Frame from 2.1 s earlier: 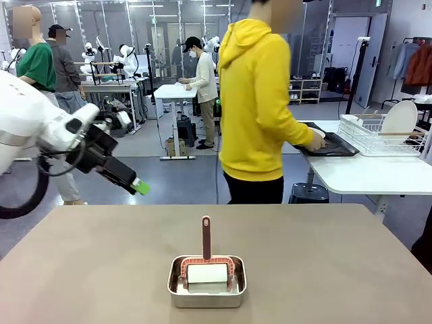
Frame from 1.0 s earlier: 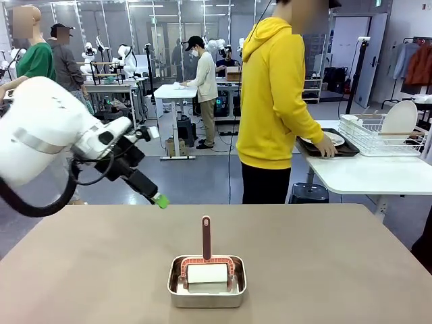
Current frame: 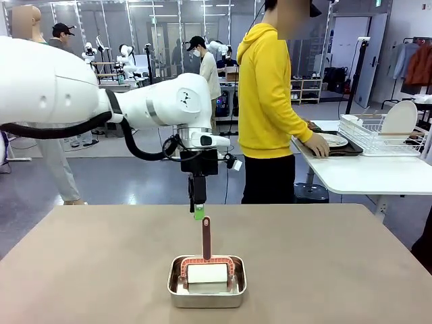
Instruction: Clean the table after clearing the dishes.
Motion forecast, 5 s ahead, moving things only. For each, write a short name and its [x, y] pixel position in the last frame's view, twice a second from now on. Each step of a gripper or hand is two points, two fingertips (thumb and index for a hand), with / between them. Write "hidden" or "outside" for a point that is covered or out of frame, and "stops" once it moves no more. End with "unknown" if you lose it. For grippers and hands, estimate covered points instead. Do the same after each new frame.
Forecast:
pink lint roller: [207, 261] [207, 261] [207, 261] [207, 261] [207, 261] [208, 255] [202, 229] [155, 217] [135, 220] [136, 224] [140, 231]
dark grey cloth: [308, 126] [307, 125] [307, 120] [307, 113] [310, 103] [325, 100] [324, 102] [321, 100] [321, 103] [317, 104] hidden
metal utensil: [326, 140] [326, 140] [327, 136] [327, 130] [327, 120] [327, 97] [321, 96] [319, 94] hidden hidden hidden
hand on the left: [327, 146]/[328, 155] [329, 141]/[331, 145] [331, 135]/[333, 137] [332, 128]/[334, 131] [332, 118]/[334, 122] [325, 99]/[326, 103] [321, 99]/[322, 103] [318, 98]/[320, 102] [317, 99]/[320, 103] [315, 100]/[318, 104] [322, 105]/[323, 110]
hand on the right: [307, 124]/[313, 126] outside outside outside outside [316, 94]/[323, 96] [317, 93]/[327, 96] [317, 93]/[326, 96] outside outside outside
robot's left gripper: [199, 220]/[196, 213] [205, 226]/[204, 217] [211, 241]/[209, 230] [207, 245]/[207, 243] [204, 245]/[204, 242] [203, 244]/[203, 241] [204, 206]/[202, 204] [144, 185]/[140, 186] [124, 213]/[118, 215] [124, 209]/[118, 212] [132, 221]/[127, 224]

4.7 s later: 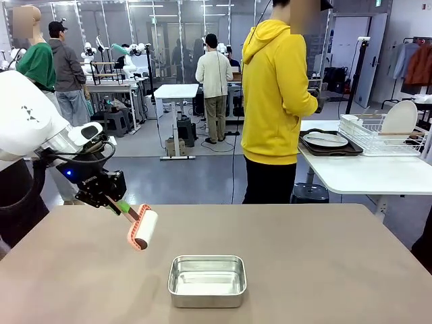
pink lint roller: [136, 223] [142, 235] [148, 247] [142, 252] [113, 251] [79, 249] [57, 244] [55, 237] [61, 240] [96, 232] [185, 221]
dark grey cloth: [315, 104] hidden hidden hidden hidden [317, 111] [322, 109] [320, 107] [319, 103] [322, 102] [317, 105]
metal knife: [325, 140] [325, 140] [325, 140] [325, 140] [327, 134] [327, 119] [321, 105] [321, 99] [317, 99] [322, 97] [322, 100]
hand on the left: [314, 100]/[316, 104] [327, 109]/[328, 114] [340, 118]/[340, 124] [327, 137]/[323, 140] [326, 133]/[324, 136] [327, 118]/[327, 122] [320, 105]/[320, 109] [317, 101]/[317, 106] [315, 100]/[316, 104] [321, 98]/[322, 102] [321, 100]/[322, 104]
robot's left gripper: [125, 210]/[120, 212] [133, 229]/[129, 232] [136, 242]/[132, 245] [132, 242]/[127, 245] [102, 240]/[97, 243] [56, 241]/[50, 244] [43, 230]/[36, 232] [41, 227]/[34, 229] [43, 229]/[36, 231] [96, 214]/[91, 213] [179, 203]/[178, 199]

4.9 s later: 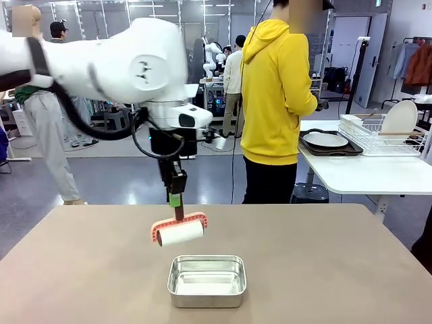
pink lint roller: [179, 220] [210, 225] [212, 241] [207, 260] stops
white plate: [325, 140] [325, 140] [325, 140] [325, 140] [325, 139] [323, 132] [321, 122] [325, 118] [327, 118] [328, 119] [326, 114]
dark grey cloth: [317, 105] hidden hidden hidden hidden [316, 116] [322, 115] [323, 109] [317, 110] [311, 112] [311, 109]
metal knife: [316, 101] [347, 95] [355, 105] [358, 119] [363, 118] stops
hand on the left: [315, 101]/[316, 105] [346, 96]/[347, 100] [354, 105]/[354, 110] [356, 118]/[354, 124] [338, 140]/[336, 146] [329, 131]/[329, 136] [322, 119]/[323, 123] [323, 116]/[324, 121] [325, 114]/[326, 119] [330, 115]/[330, 120] [333, 109]/[334, 114]
robot's left gripper: [175, 205]/[173, 201] [206, 209]/[207, 205] [212, 236]/[213, 232] [205, 246]/[205, 242] [204, 246]/[205, 231] [205, 243]/[205, 224] [206, 245]/[205, 225] [206, 238]/[203, 220] [169, 194]/[150, 191] [100, 188]/[80, 206] [26, 180]/[17, 200]

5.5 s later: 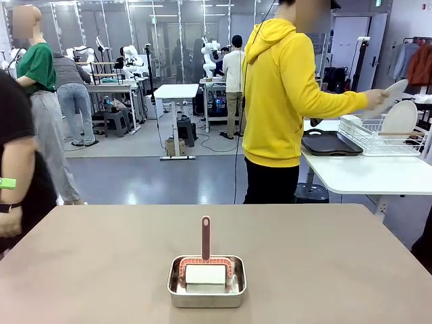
white plate: [385, 100] [396, 117] [393, 120] [390, 122] stops
dark grey cloth: [313, 117] [310, 116] [308, 117] [306, 119] [308, 120] [309, 122] [306, 127] stops
hand on the left: [389, 94]/[387, 101] [402, 100]/[400, 110] [398, 109]/[395, 118] [393, 119]/[390, 126] [323, 151]/[324, 157] [284, 165]/[292, 170] [282, 164]/[290, 168] [279, 164]/[287, 168] [276, 165]/[285, 169] [250, 173]/[246, 180] [196, 186]/[193, 193]
hand on the right: outside outside outside outside outside [302, 120]/[309, 121] [295, 123]/[300, 124] outside outside [274, 159]/[275, 165] [263, 176]/[264, 183]
robot's left gripper: [12, 187]/[7, 208] [11, 185]/[5, 206] outside/[0, 204] outside outside stops

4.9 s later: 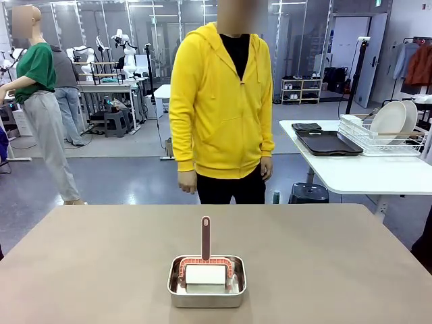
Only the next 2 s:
hand on the left: [195, 187]/[192, 194] [198, 183]/[196, 188] [196, 186]/[193, 192] [183, 193]/[180, 199] [175, 196]/[173, 203]
hand on the right: [263, 173]/[264, 181] [264, 184]/[264, 192] [270, 192]/[270, 199] [256, 196]/[257, 203] [249, 200]/[252, 206]

